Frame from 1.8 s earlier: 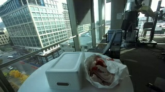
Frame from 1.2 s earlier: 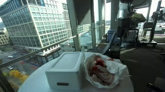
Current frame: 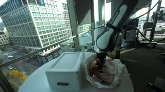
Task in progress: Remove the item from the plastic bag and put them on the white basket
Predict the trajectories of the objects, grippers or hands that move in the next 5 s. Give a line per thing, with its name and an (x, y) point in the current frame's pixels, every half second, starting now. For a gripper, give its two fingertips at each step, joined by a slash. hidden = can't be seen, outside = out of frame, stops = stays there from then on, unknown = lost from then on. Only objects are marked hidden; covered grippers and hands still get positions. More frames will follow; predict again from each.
pink cloth: (101, 75) (101, 76) (101, 76) (100, 71) (92, 57) (75, 46) (66, 55) (63, 62) stops
gripper: (103, 66)/(101, 72) (103, 71)/(103, 75) (104, 72)/(103, 73) (103, 66)/(103, 67) (94, 47)/(94, 48) (73, 31)/(73, 32) (69, 49)/(68, 50) (64, 49)/(62, 53) (88, 45)/(86, 51) (99, 57)/(96, 62) (100, 62)/(98, 68)

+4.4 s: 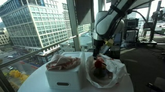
red plush radish with green leaves: (100, 69) (100, 69) (100, 71) (99, 71) (102, 64) (100, 52) (84, 44) (78, 49) (72, 57) stops
gripper: (98, 54)/(95, 59) (100, 62)/(98, 68) (102, 62)/(100, 67) (101, 64)/(100, 67) (105, 60)/(104, 62) (100, 47)/(100, 48) (85, 39)/(85, 39) (74, 45)/(74, 47) (73, 43)/(70, 48) (74, 43)/(70, 49) (80, 45)/(76, 51)

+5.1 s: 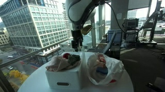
blue sponge: (102, 70) (102, 70) (102, 70) (102, 70) (102, 70) (102, 70) (102, 70) (102, 71) (103, 67) (103, 64) (98, 53)
gripper: (81, 46)/(77, 51) (90, 49)/(86, 54) (94, 54)/(89, 59) (96, 57)/(90, 62) (101, 61)/(95, 68) (100, 63)/(95, 68) (101, 65)/(96, 71) (102, 67)/(97, 73) (100, 69)/(98, 71) (104, 66)/(103, 67) (94, 54)/(94, 56)

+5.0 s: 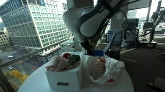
blue sponge: (98, 53) (80, 43) hidden hidden (69, 55) hidden hidden hidden hidden (69, 55) (69, 55)
gripper: (94, 54)/(94, 56) (76, 44)/(75, 45) (63, 48)/(63, 49) (61, 49)/(59, 54) (66, 48)/(63, 56) (75, 51)/(68, 59) (79, 50)/(71, 57) (80, 50)/(72, 56) (90, 51)/(82, 57) (98, 54)/(90, 60) (101, 58)/(94, 64)

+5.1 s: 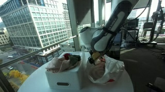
gripper: (102, 59)/(95, 64) (103, 62)/(98, 68) (103, 64)/(99, 70) (108, 63)/(104, 70) (109, 65)/(106, 70) (107, 64)/(104, 67) (99, 54)/(96, 58) (86, 42)/(84, 46) (77, 41)/(75, 45) (72, 48)/(70, 51) (71, 51)/(67, 56)

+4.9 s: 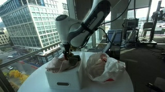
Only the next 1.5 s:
gripper: (71, 52)/(69, 56) (70, 46)/(65, 53) (80, 42)/(74, 49) (89, 45)/(83, 53)

